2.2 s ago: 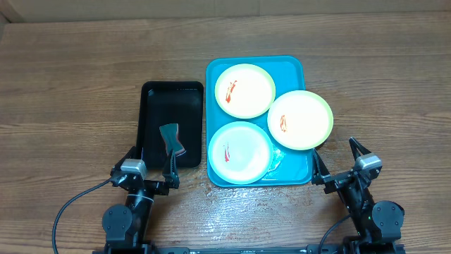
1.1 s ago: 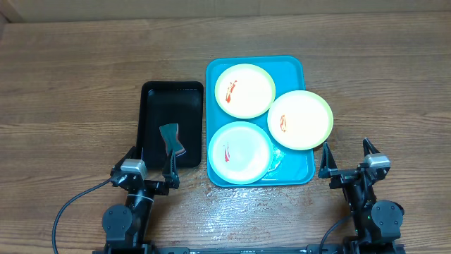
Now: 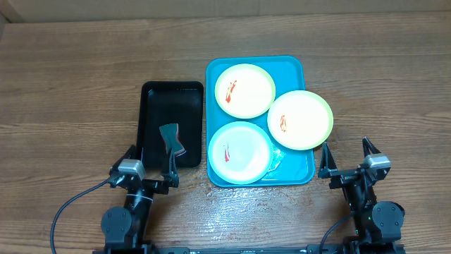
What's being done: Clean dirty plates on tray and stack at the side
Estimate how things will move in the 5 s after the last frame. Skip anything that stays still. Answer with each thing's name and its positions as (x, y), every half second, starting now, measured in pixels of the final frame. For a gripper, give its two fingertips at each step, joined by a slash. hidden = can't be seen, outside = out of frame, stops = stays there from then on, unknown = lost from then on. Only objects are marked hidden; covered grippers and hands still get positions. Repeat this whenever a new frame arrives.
green and pink sponge: (172, 140) (172, 140) (172, 140) (172, 140) (172, 140) (172, 140) (172, 140) (173, 142) (173, 138) (175, 131) (214, 130)
robot's left gripper: (134, 145)/(169, 147) (127, 134)/(164, 136) (148, 104)/(182, 100) (153, 100)/(186, 95) (144, 116)/(175, 110) (154, 120)/(180, 114) (159, 135)/(178, 129) (173, 144)/(176, 143) (174, 137)/(175, 137) (172, 128)/(172, 128) (226, 122)/(226, 122)
robot's right gripper: (324, 144)/(362, 139) (329, 131)/(370, 124) (307, 97)/(340, 90) (268, 138)/(298, 136) (270, 155)/(281, 154) (276, 147)/(276, 147) (277, 147)/(277, 147) stops

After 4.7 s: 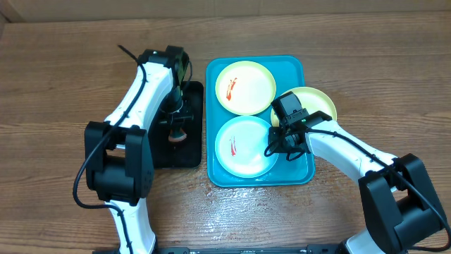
green and pink sponge: (177, 130) (238, 130) (233, 144) (232, 142) (261, 143) (239, 155) (223, 137) (245, 133) (249, 147) (236, 150) (200, 123)
robot's left gripper: (176, 129)/(176, 129) (247, 128)/(247, 128) (234, 149)/(234, 149) (225, 145)/(225, 145) (263, 144)/(263, 144) (232, 156)/(232, 156) (213, 136)/(214, 136) (246, 132)/(246, 132) (253, 148)/(253, 148) (227, 152)/(227, 152) (201, 117)/(201, 117)

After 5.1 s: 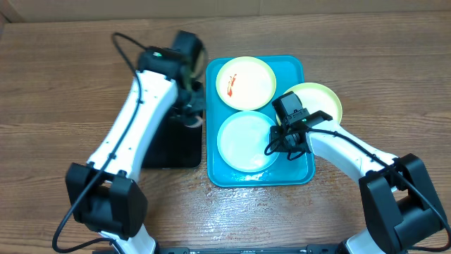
light blue plate: (248, 141) (228, 125) (208, 110) (190, 97) (182, 97) (174, 96) (176, 94) (177, 92) (177, 92) (198, 92) (325, 47)
green and pink sponge: (192, 116) (188, 123) (183, 130) (180, 135) hidden hidden hidden hidden hidden (180, 135) (180, 135)
robot's left gripper: (187, 114)/(187, 114) (170, 135)/(177, 134) (137, 114)/(167, 103) (112, 91)/(145, 73) (112, 94)/(146, 77) stops
robot's right gripper: (280, 144)/(281, 144) (282, 146)/(282, 146) (278, 116)/(278, 116) (223, 86)/(223, 86) (217, 90)/(217, 90) (203, 93)/(203, 93) (205, 90)/(205, 90) (205, 90)/(205, 90) (205, 90)/(205, 90) (233, 85)/(233, 85) (368, 69)/(368, 69)

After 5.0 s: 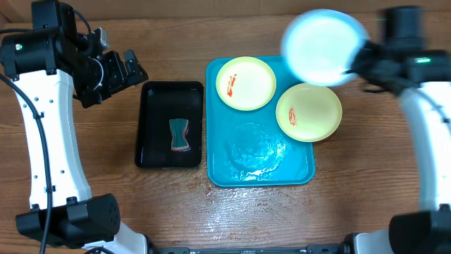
light blue plate: (325, 47) (378, 119) (349, 130) stops
yellow-green plate: (309, 112) (309, 112) (307, 112) (303, 113) (291, 117) (279, 120) (259, 130) (249, 140) stops
robot's left gripper: (112, 94)/(146, 77) (112, 94)/(146, 77) (112, 94)/(146, 77) (112, 94)/(146, 77) (112, 94)/(146, 77) (112, 94)/(146, 77) (112, 94)/(146, 77) (112, 93)/(146, 74) (145, 106)/(169, 100) (168, 132)/(181, 128) (179, 140)/(179, 140)
robot's right gripper: (368, 69)/(368, 69) (399, 144)/(399, 144) (357, 152)/(365, 159) (336, 102)/(352, 112) (334, 113)/(338, 114) (335, 116)/(335, 116) (285, 132)/(285, 132) (282, 135)/(290, 137) (283, 125)/(296, 126) stops

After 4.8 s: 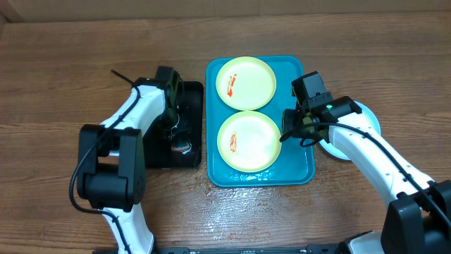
green and pink sponge: (180, 138) (178, 142) (173, 117) (180, 109) (205, 105) (238, 124) (233, 137) (237, 137) (240, 142) (235, 145) (232, 147)
robot's left gripper: (176, 140)/(182, 138) (177, 138)/(177, 138) (172, 107)/(173, 107) (179, 105)/(179, 105) (204, 100)/(204, 100) (245, 123)/(245, 123) (230, 136)/(230, 136) (232, 134)/(232, 134) (251, 141)/(251, 141) (229, 142)/(230, 142) (232, 143)/(232, 144)
robot's right gripper: (283, 127)/(298, 128) (297, 123)/(311, 125) (287, 129)/(300, 129) (278, 140)/(288, 139) (280, 142)/(281, 142) stops

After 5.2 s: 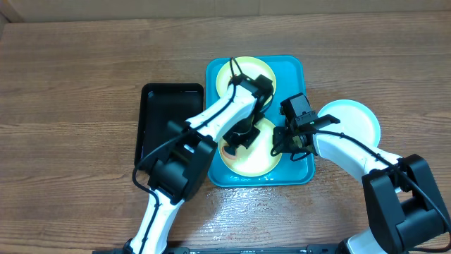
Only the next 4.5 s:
yellow-green plate: (250, 146) (251, 147) (251, 147) (250, 144) (249, 134) stops
yellow-green plate: (246, 83) (246, 83) (246, 83) (246, 83) (248, 80) (248, 78) (249, 77) stops
green and pink sponge: (233, 148) (236, 149) (239, 144) (237, 146) (234, 139) (232, 138) (229, 138) stops
robot's left gripper: (235, 147)/(235, 148) (234, 149)/(234, 149) (242, 141)/(242, 141) (234, 147)/(234, 147) (236, 140)/(236, 140) (219, 141)/(219, 141) (237, 135)/(237, 135) (259, 146)/(259, 146) (232, 137)/(232, 137) (224, 130)/(224, 130)

